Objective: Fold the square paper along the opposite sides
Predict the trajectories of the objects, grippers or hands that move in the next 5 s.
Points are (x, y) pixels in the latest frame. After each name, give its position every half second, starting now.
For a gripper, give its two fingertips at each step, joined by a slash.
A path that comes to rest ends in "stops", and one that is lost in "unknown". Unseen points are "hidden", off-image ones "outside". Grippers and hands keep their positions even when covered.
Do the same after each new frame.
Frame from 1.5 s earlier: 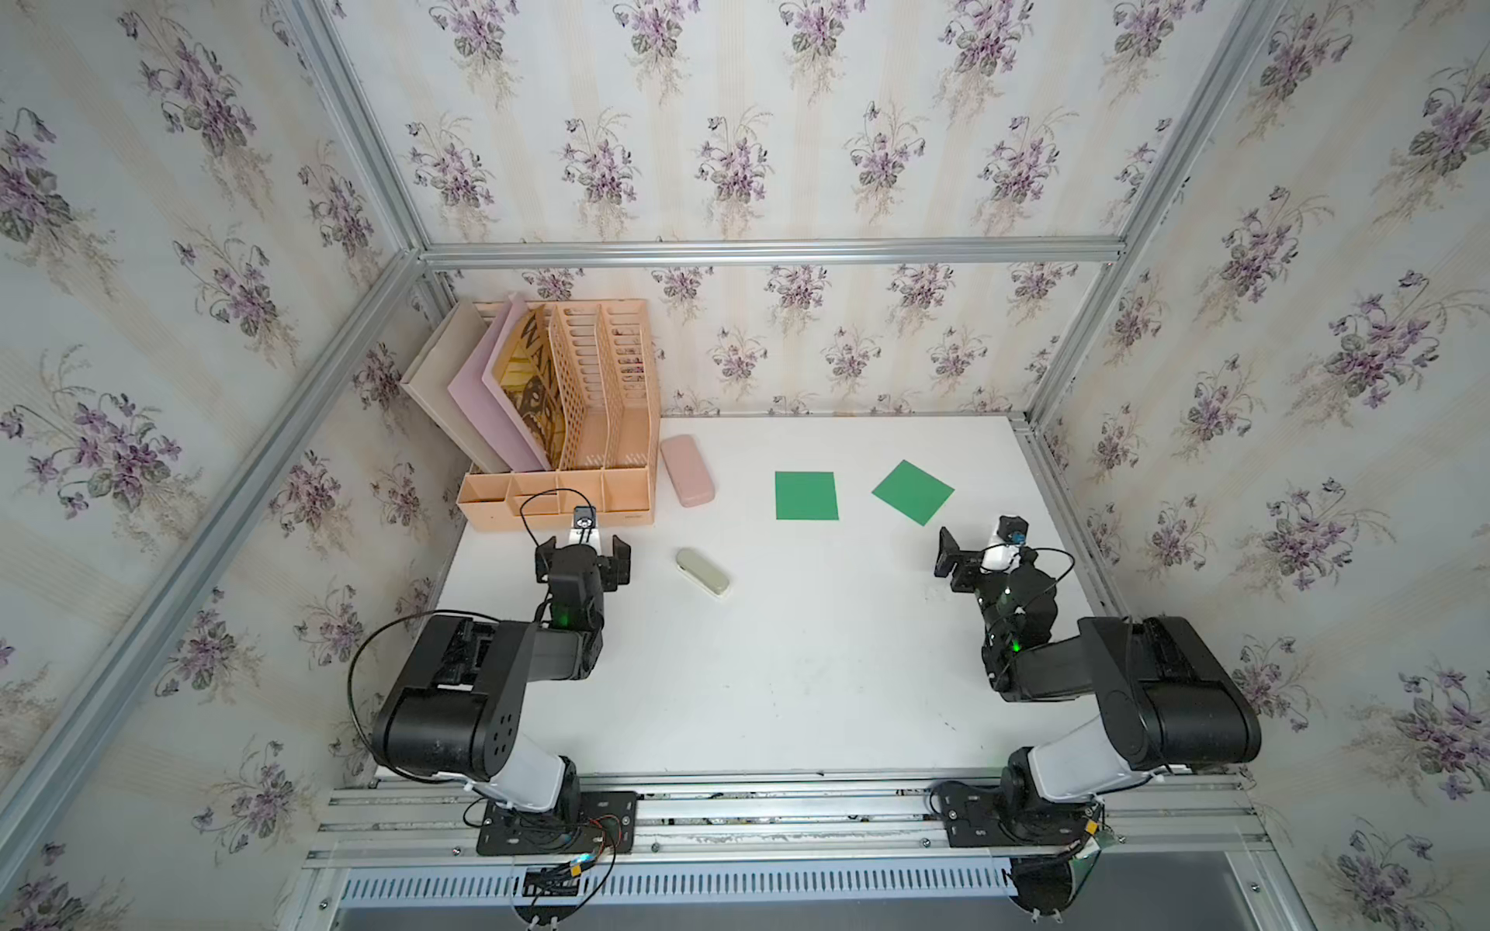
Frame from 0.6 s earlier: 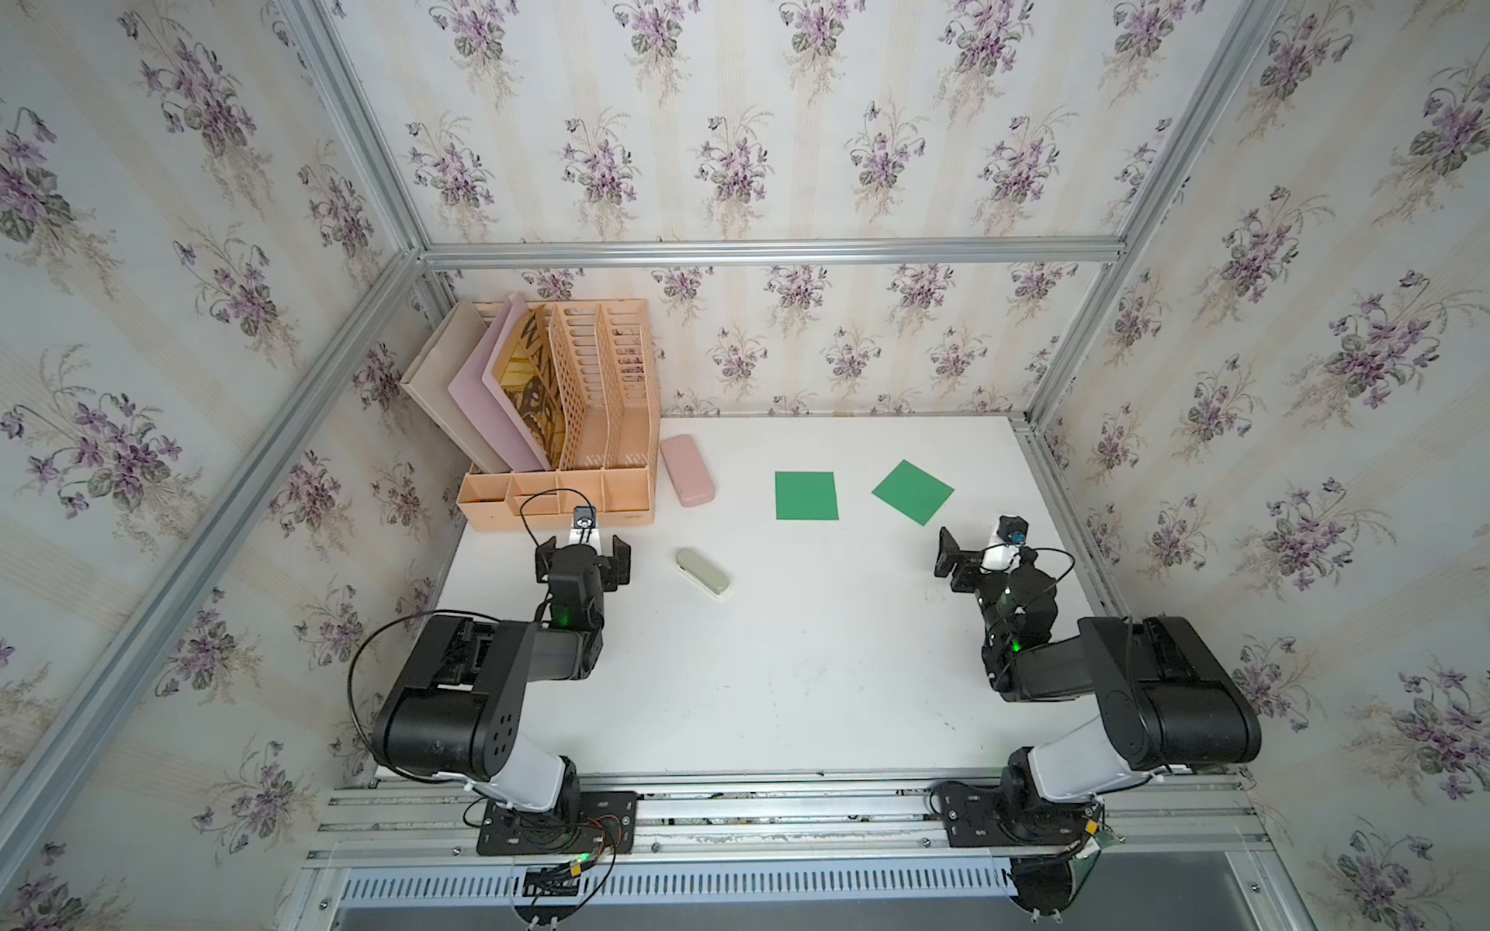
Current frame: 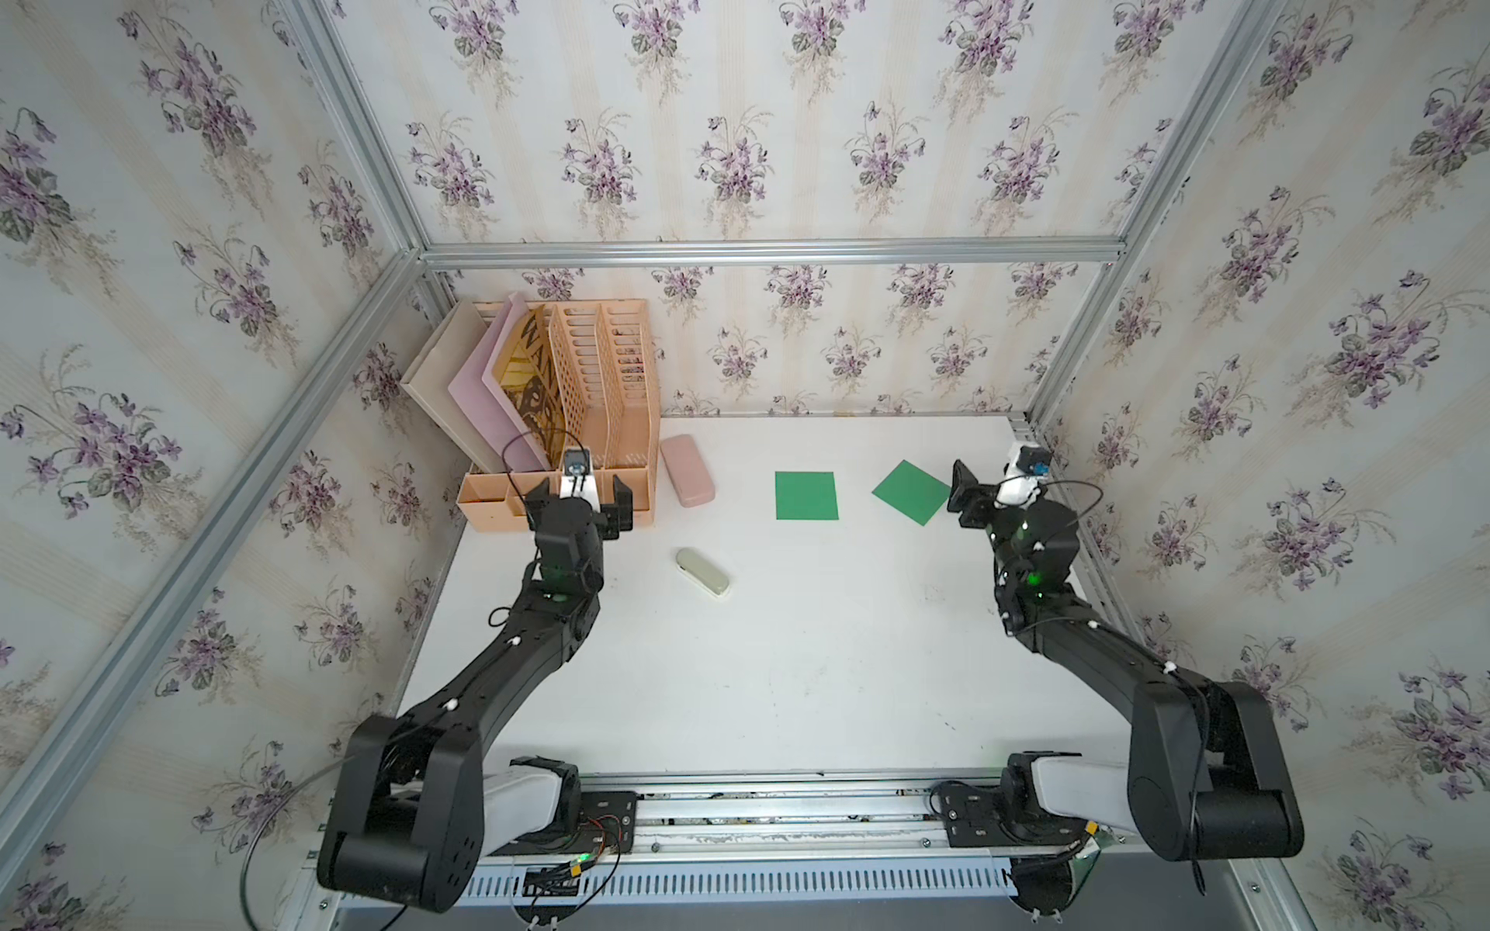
green square paper: (805, 496) (805, 498) (804, 501) (806, 525) (812, 581) (817, 626) stops
robot's left gripper: (552, 482)/(615, 479) (721, 491)/(721, 491) (743, 501)/(744, 501) (744, 524)/(744, 524) (781, 596)/(781, 596) (781, 601)/(782, 601) (809, 613)/(810, 613) (790, 624)/(791, 624) stops
robot's right gripper: (957, 464)/(1004, 468) (842, 472)/(843, 472) (812, 482)/(812, 482) (813, 533)/(814, 533) (823, 605)/(824, 605) (822, 605)/(831, 605) (840, 620)/(865, 621) (839, 630)/(868, 632) (835, 632)/(864, 634) (829, 627)/(858, 629) (821, 622)/(850, 624)

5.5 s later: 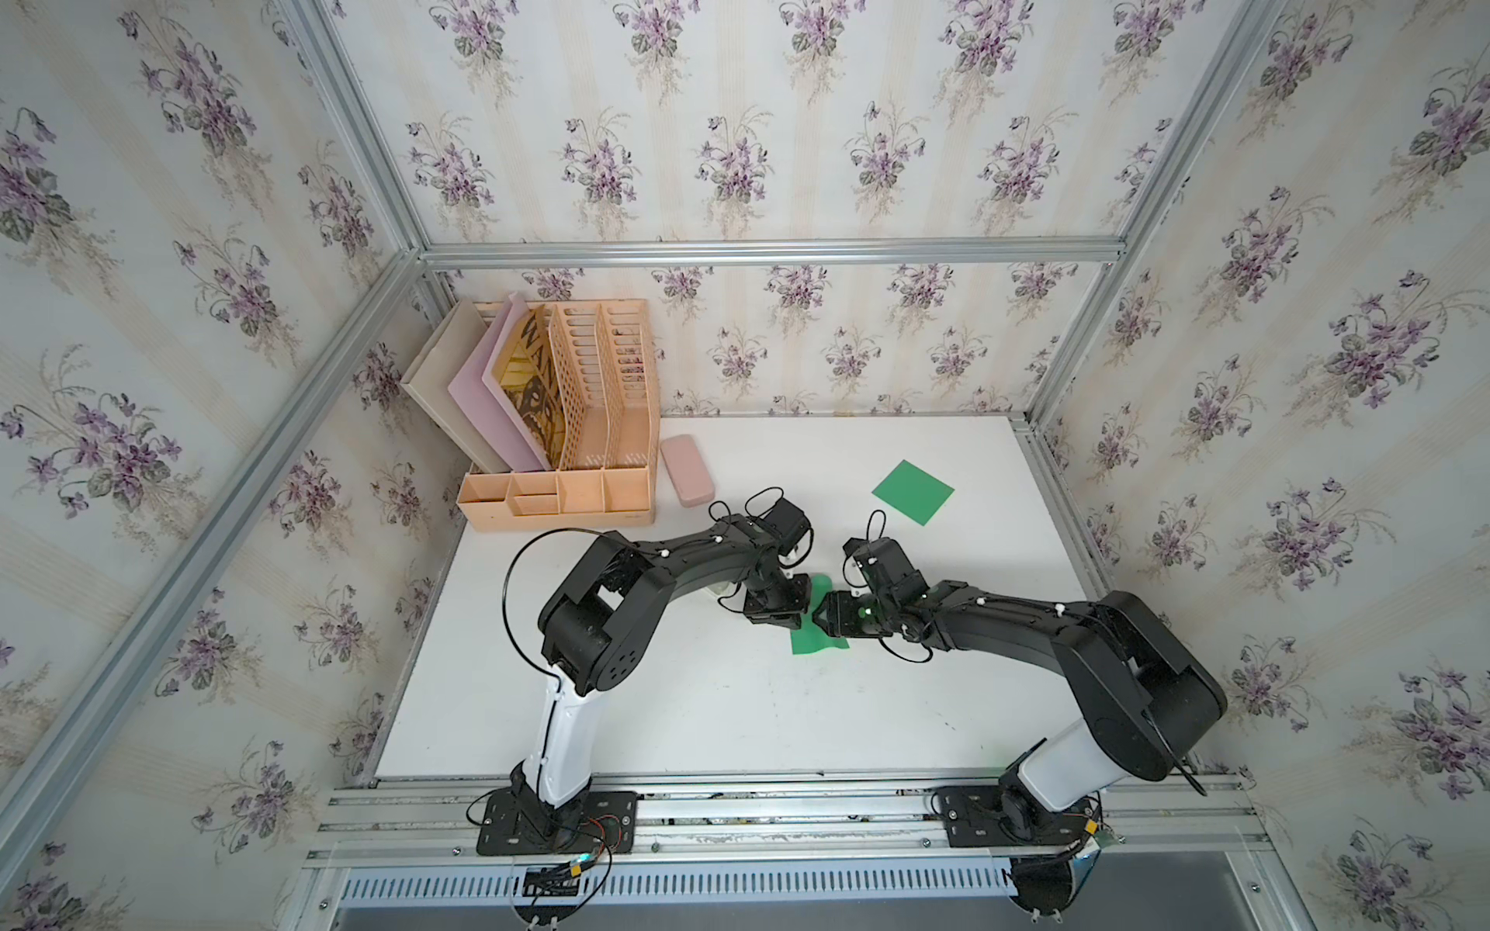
green square paper: (817, 614) (813, 613) (808, 610) (812, 607) (803, 554) (788, 553) (782, 556) stops
robot's left gripper: (800, 626)/(800, 626) (801, 618)/(802, 618) (794, 600)/(801, 600) (787, 547)/(813, 548) (762, 511)/(801, 536) (752, 509)/(785, 556) (775, 515)/(796, 553) (769, 518)/(786, 548) (771, 525)/(779, 540) stops
robot's right gripper: (815, 621)/(839, 622) (811, 625)/(830, 626) (814, 627)/(828, 627) (819, 625)/(832, 625) (814, 573)/(823, 563) (800, 579)/(801, 562) (795, 579)/(794, 562) (796, 579)/(796, 562) (793, 578)/(793, 560) stops

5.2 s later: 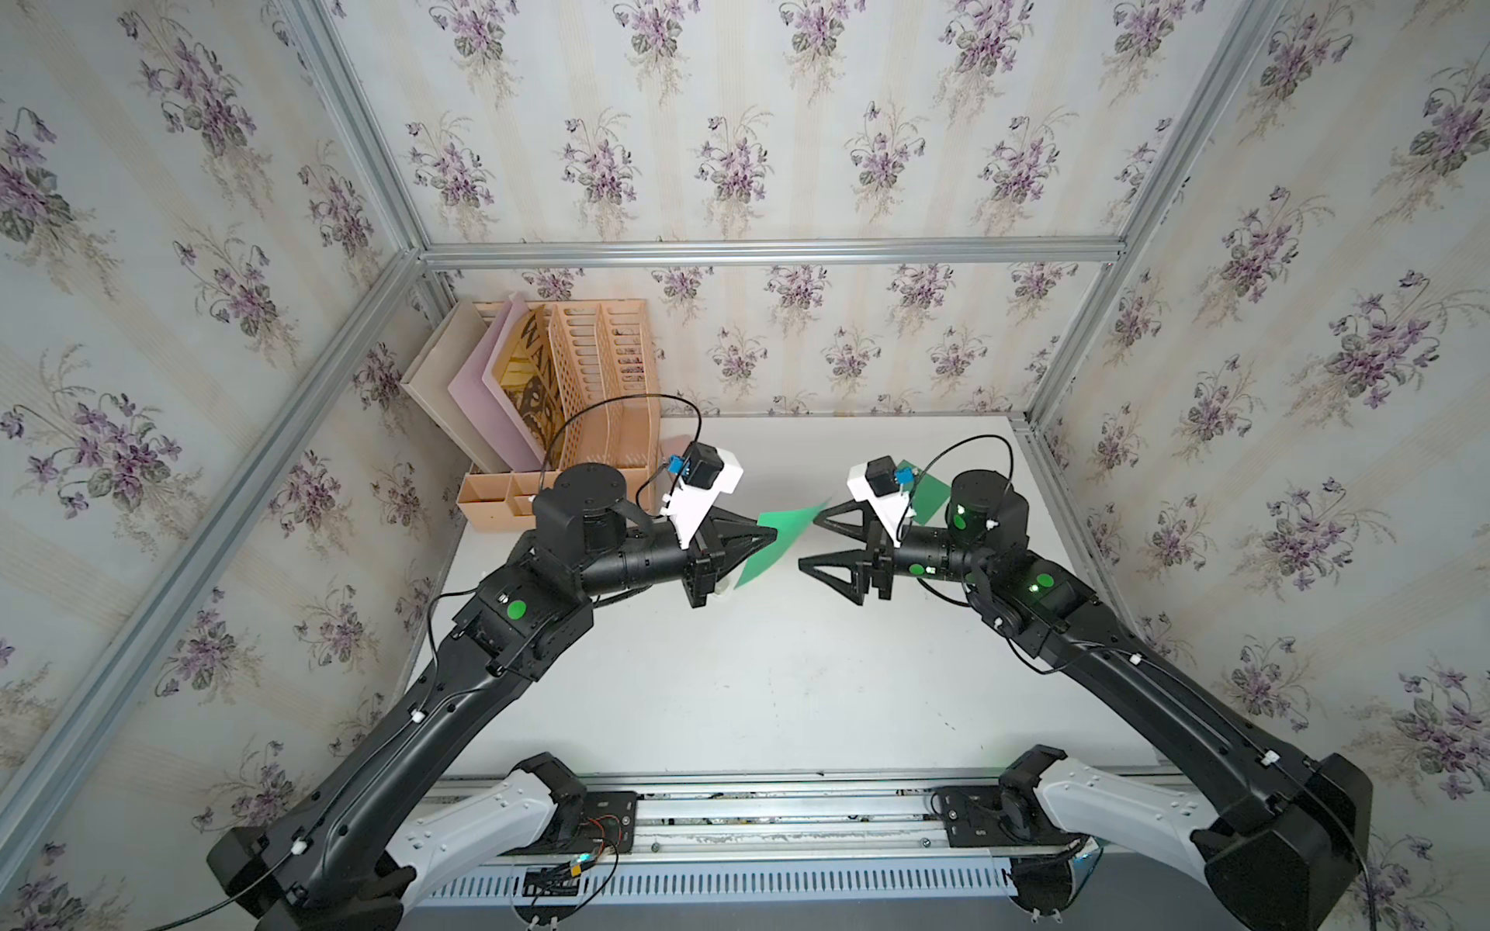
robot's right gripper: (800, 562)/(814, 519) (826, 525)/(840, 494) (846, 570)/(837, 525) (836, 512)/(850, 480) (835, 539)/(838, 505) (838, 557)/(832, 519) (820, 570)/(809, 532) (795, 572)/(784, 533) (784, 560)/(776, 531) stops

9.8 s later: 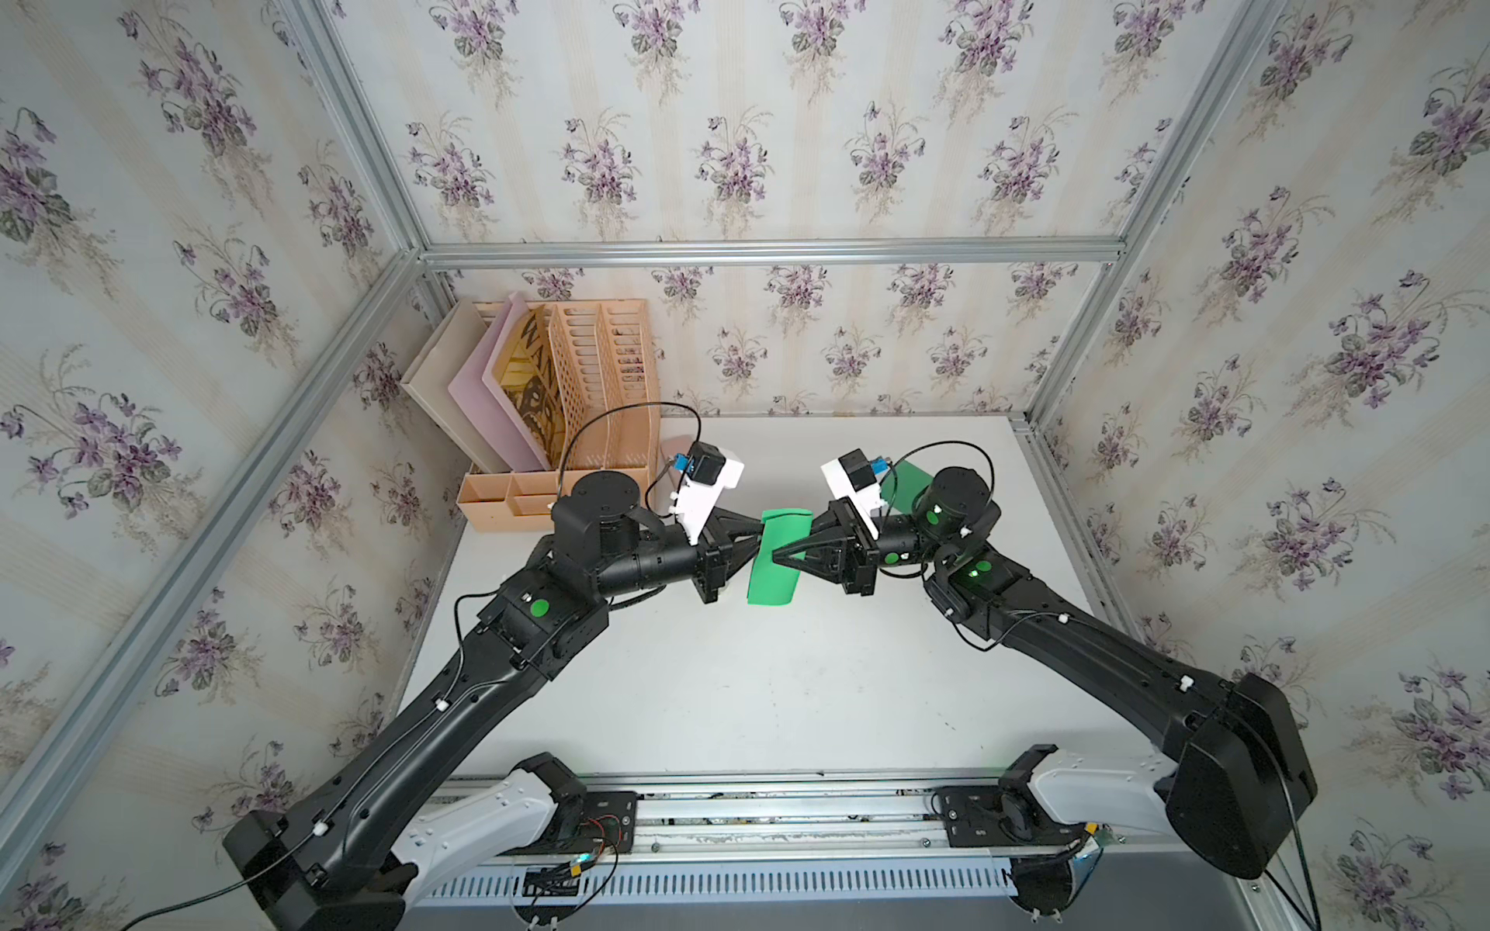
green square paper: (780, 556) (780, 559) (775, 563) (774, 566) (772, 568) (771, 570) (771, 570) (769, 572) (766, 574) stops
robot's left gripper: (779, 531)/(779, 531) (779, 531)/(780, 531) (750, 488)/(779, 516) (734, 510)/(766, 553) (751, 522)/(779, 561) (762, 518)/(778, 541) (765, 525)/(772, 537) (767, 534)/(768, 536) (767, 538)/(767, 538) stops

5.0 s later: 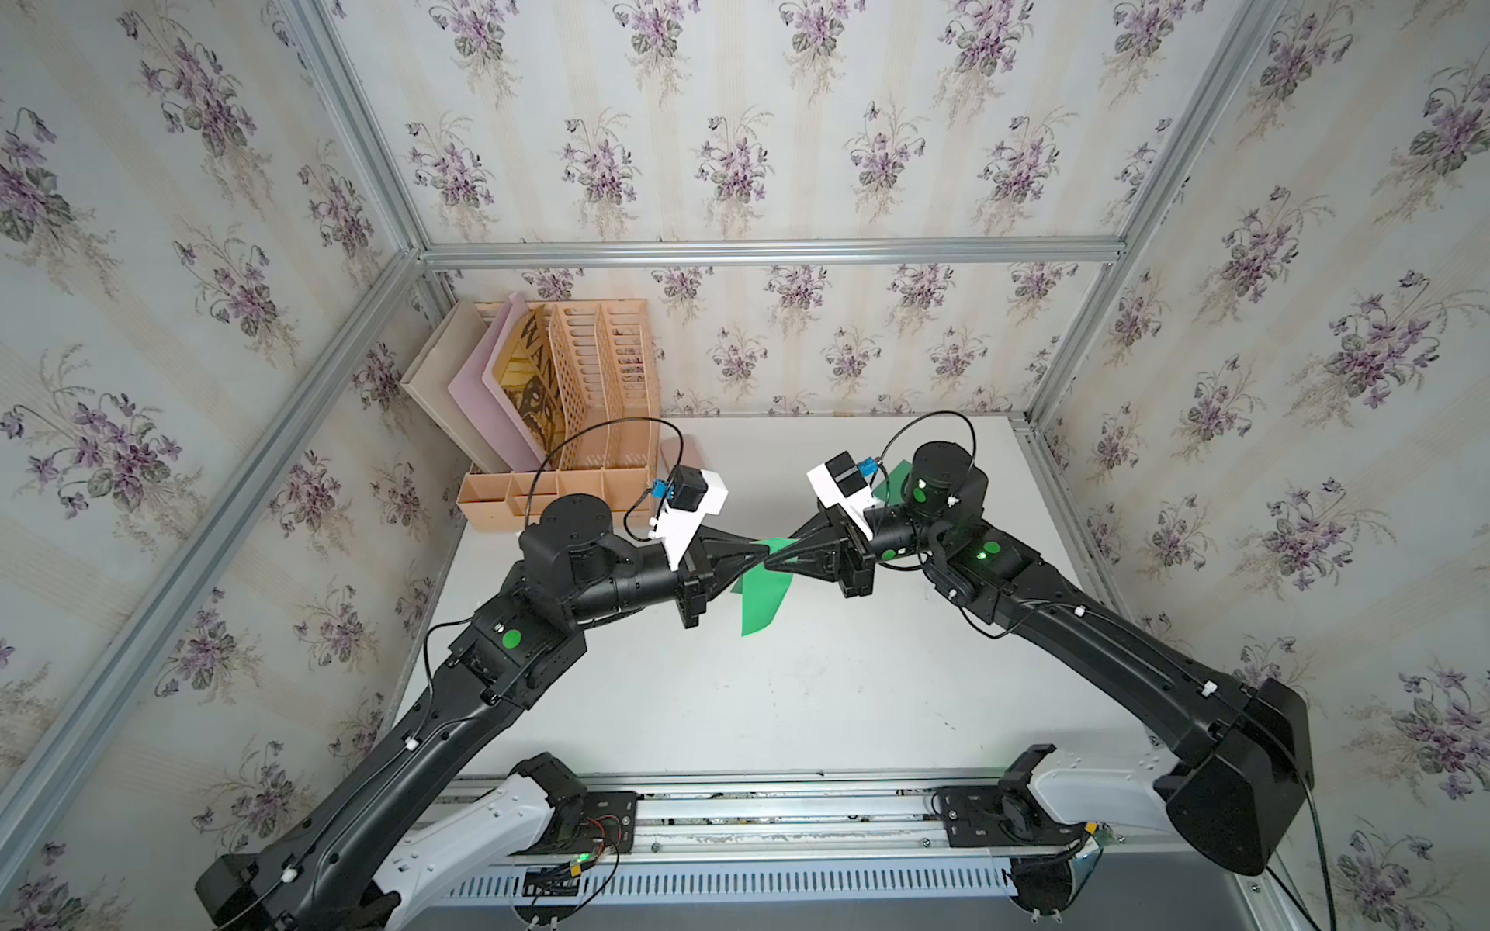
robot's right gripper: (766, 561)/(766, 560) (768, 567)/(765, 560) (769, 573)/(767, 568) (770, 573)/(769, 571) (774, 579)/(771, 573) (772, 577)/(772, 577) (772, 580)/(771, 578) (773, 586)/(770, 581) (773, 589)/(773, 588) stops

